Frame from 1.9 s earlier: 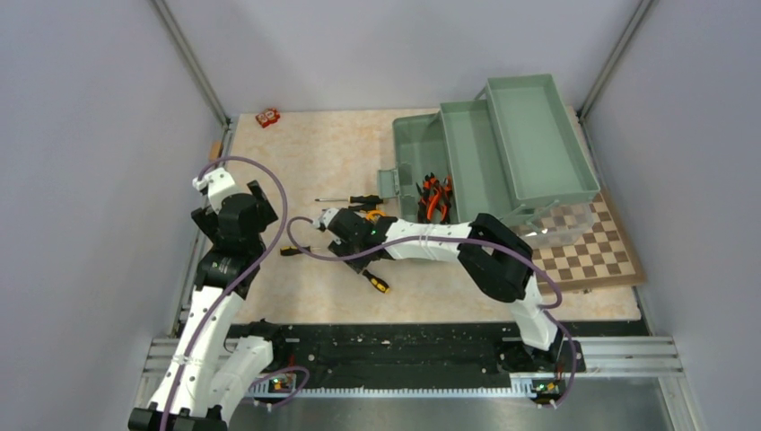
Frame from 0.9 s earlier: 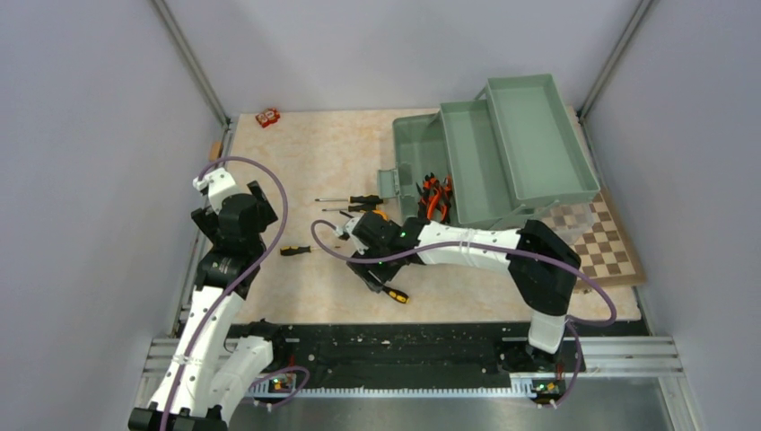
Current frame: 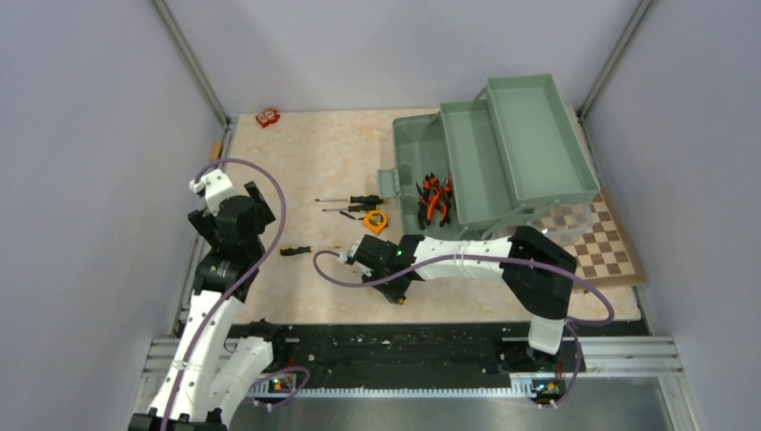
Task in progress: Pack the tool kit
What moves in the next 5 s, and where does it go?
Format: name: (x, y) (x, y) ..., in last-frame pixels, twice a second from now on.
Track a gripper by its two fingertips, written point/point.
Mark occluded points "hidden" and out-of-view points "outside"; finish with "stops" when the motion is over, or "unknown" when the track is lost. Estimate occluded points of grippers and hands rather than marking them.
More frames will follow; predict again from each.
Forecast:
black and yellow screwdriver: (385, 286) hidden (483, 164) (469, 169) hidden hidden (460, 173) stops
black and yellow screwdriver: (310, 249) (310, 249) (310, 249) (310, 249) (310, 249) (310, 249) (310, 249) (315, 254) (336, 232) (354, 198) (478, 163)
robot's left gripper: (217, 223)/(252, 204) (208, 226)/(242, 204) (207, 226)/(242, 204) (208, 225)/(243, 203) (209, 225)/(243, 203) (188, 237)/(218, 208) (186, 238)/(216, 208) (187, 237)/(217, 208) (191, 235)/(222, 206) (197, 232)/(228, 205) (200, 231)/(232, 205)
robot's right gripper: (392, 296)/(394, 292) (394, 203)/(399, 199) (483, 174)/(489, 174) (464, 170)/(486, 167) (388, 191)/(406, 178) (336, 251)/(345, 235) (315, 256)/(321, 239) (299, 256)/(300, 252) (322, 265)/(322, 263) (389, 166)/(391, 165) (484, 147)/(486, 147)

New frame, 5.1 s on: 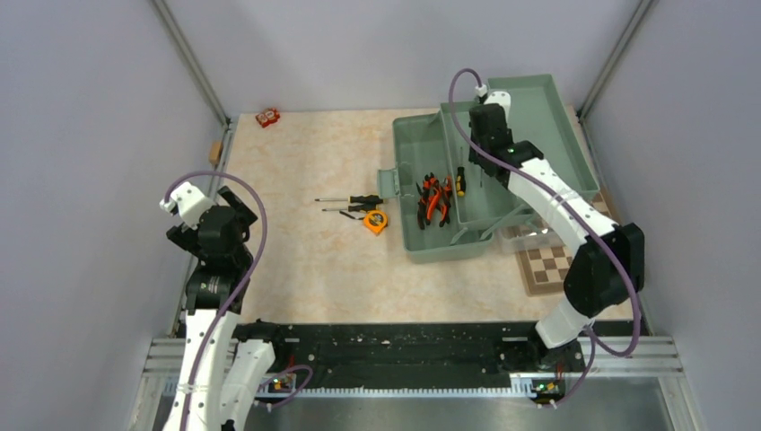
black and yellow screwdriver: (350, 208) (350, 208) (350, 208) (350, 208) (349, 211) (348, 216) (345, 224) (342, 230) hidden hidden (474, 164)
orange tape measure: (376, 221) (376, 221) (376, 221) (376, 221) (376, 229) (377, 240) (376, 253) (376, 261) stops
robot's right gripper: (481, 149)/(483, 149) (459, 154)/(480, 154) (392, 170)/(411, 157) (346, 215)/(357, 198) (352, 215)/(359, 205) (350, 216)/(356, 207) (348, 239)/(352, 232) (348, 244)/(351, 238) (349, 236)/(352, 231) (374, 184)/(378, 179) (463, 160)/(469, 158)

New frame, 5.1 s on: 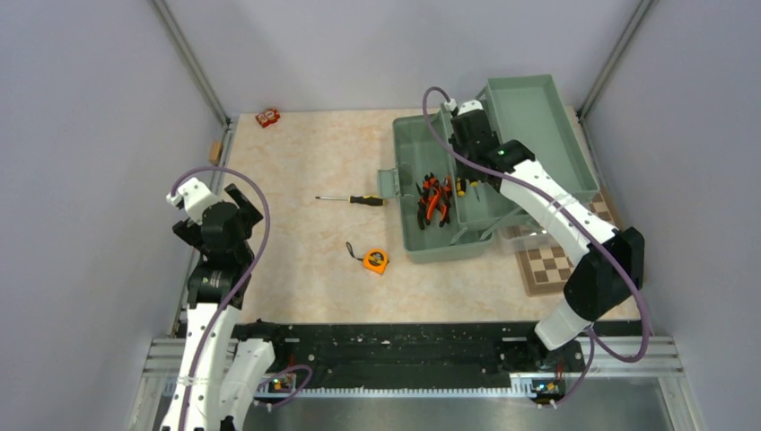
long black and yellow screwdriver: (350, 200) (350, 200) (350, 200) (350, 200) (348, 202) (343, 209) (338, 215) (339, 215) hidden hidden hidden
robot's right gripper: (467, 165)/(473, 164) (464, 166)/(483, 161) (405, 178)/(435, 158) (353, 198)/(374, 173) (345, 209)/(360, 188) (349, 214)/(358, 199) (346, 225)/(348, 220) (346, 223)/(349, 219) (411, 151)/(416, 147) (480, 161)/(485, 159) (472, 161)/(489, 154)

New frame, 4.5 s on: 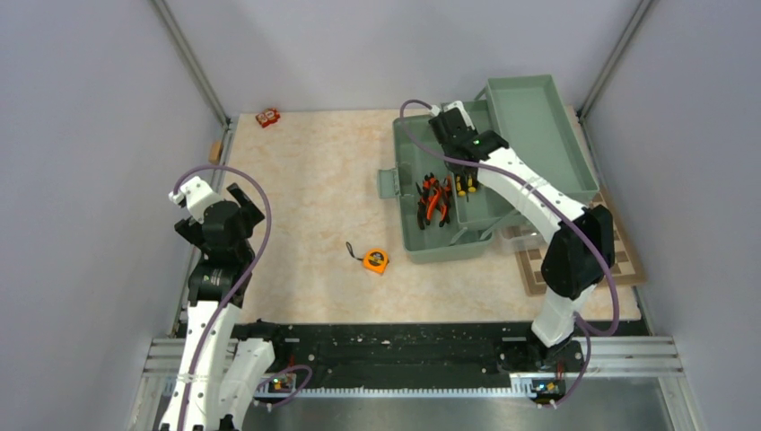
orange tape measure: (376, 261) (376, 261) (376, 261) (375, 261) (374, 263) (373, 265) (373, 268) hidden hidden hidden (527, 156)
robot's left gripper: (209, 227)/(241, 203) (209, 227)/(241, 203) (209, 227)/(242, 204) (210, 227)/(242, 204) (210, 227)/(242, 204) (210, 227)/(242, 204) (209, 227)/(242, 204) (209, 227)/(242, 204) (210, 227)/(242, 203) (216, 225)/(248, 203) (256, 213)/(286, 197)
robot's right gripper: (480, 161)/(485, 159) (472, 161)/(489, 154) (421, 167)/(444, 151) (367, 255)/(382, 231) (371, 276)/(386, 250) (368, 274)/(380, 253) (369, 272)/(378, 256) (366, 210)/(379, 192) (469, 130)/(491, 121) (524, 145)/(548, 142) (518, 146)/(560, 145)

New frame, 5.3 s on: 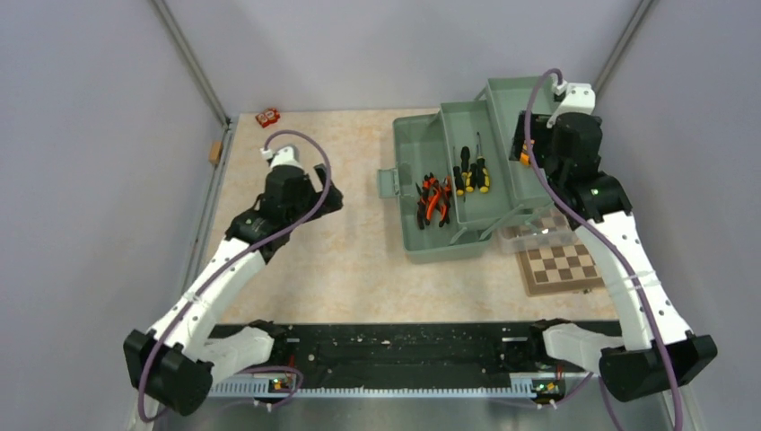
black and yellow screwdriver: (458, 173) (458, 173) (452, 173) (438, 174) (387, 185) (358, 191) (354, 191) (354, 190) (355, 190) (357, 189) (363, 187)
black and yellow screwdriver: (466, 174) (466, 174) (460, 174) (446, 177) (395, 186) (366, 192) (362, 192) (362, 191) (364, 191) (366, 191) (372, 188)
black and yellow screwdriver: (473, 168) (473, 168) (468, 169) (455, 171) (404, 180) (373, 186) (369, 186) (370, 185) (371, 185) (373, 185) (380, 182)
long black and yellow screwdriver: (482, 162) (482, 162) (476, 163) (463, 166) (412, 174) (382, 179) (379, 179) (379, 178) (381, 178) (383, 177) (388, 175)
orange tape measure: (529, 155) (529, 156) (520, 155) (504, 156) (454, 166) (424, 170) (420, 170) stops
green toolbox with clear lid: (491, 168) (491, 168) (485, 170) (471, 173) (420, 181) (389, 186) (385, 186) (386, 185) (388, 184) (390, 183) (401, 182)
red and black pliers: (435, 200) (435, 200) (431, 200) (419, 202) (367, 211) (337, 218) (333, 218) (334, 218) (337, 218) (340, 218) (350, 216)
robot's left gripper: (307, 205)/(338, 194) (372, 206)/(401, 201) (389, 221)/(402, 220) (383, 215)/(383, 215) (322, 227)/(322, 227) (294, 242)/(294, 242) (294, 239)/(294, 239) (294, 239)/(294, 239) (296, 239)/(296, 239) (306, 238)/(306, 238) (322, 236)/(322, 236)
robot's right gripper: (520, 137)/(564, 141) (508, 149)/(549, 153) (513, 146)/(555, 150) (509, 146)/(550, 149) (498, 149)/(538, 150) (492, 159)/(526, 163) (481, 182)/(499, 185) (466, 205)/(479, 207) (466, 210)/(474, 210) (475, 203)/(476, 203) (492, 190)/(493, 190)

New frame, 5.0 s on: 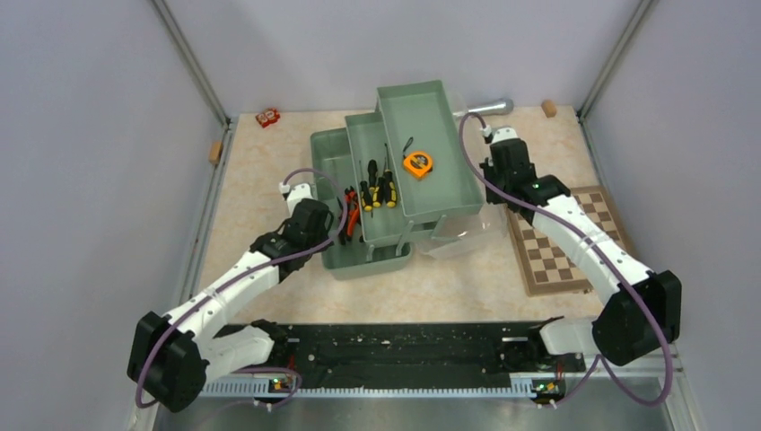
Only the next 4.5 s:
black and yellow screwdriver: (364, 187) (371, 186) (384, 182) (384, 186) hidden hidden hidden hidden hidden hidden
black and yellow screwdriver: (372, 188) (380, 187) (392, 182) hidden hidden hidden hidden hidden hidden hidden
black and yellow screwdriver: (380, 182) (389, 182) (398, 180) hidden hidden hidden hidden hidden hidden hidden
orange tape measure: (417, 164) (416, 165) (417, 168) hidden (401, 177) (397, 186) (395, 191) (395, 191) hidden (395, 191)
green toolbox with clear lid: (402, 182) (413, 179) (426, 170) (419, 168) (410, 172) (400, 184) (396, 189) stops
red and black pliers: (351, 215) (363, 215) (379, 213) (379, 213) hidden hidden hidden hidden hidden hidden
robot's left gripper: (323, 236)/(323, 236) (340, 234)/(342, 233) (363, 228)/(367, 227) (354, 219)/(364, 212) (277, 228)/(284, 217) (248, 233)/(257, 221) (229, 236)/(240, 223) (238, 228)/(260, 210) (276, 214)/(304, 200) (305, 210)/(324, 193)
robot's right gripper: (492, 189)/(493, 189) (501, 166)/(502, 165) (481, 147)/(482, 146) (453, 150)/(453, 149) (414, 167)/(414, 167) (353, 225)/(349, 206) (317, 269)/(311, 249) (339, 234)/(348, 202) (394, 183)/(425, 152) (427, 162)/(458, 153)

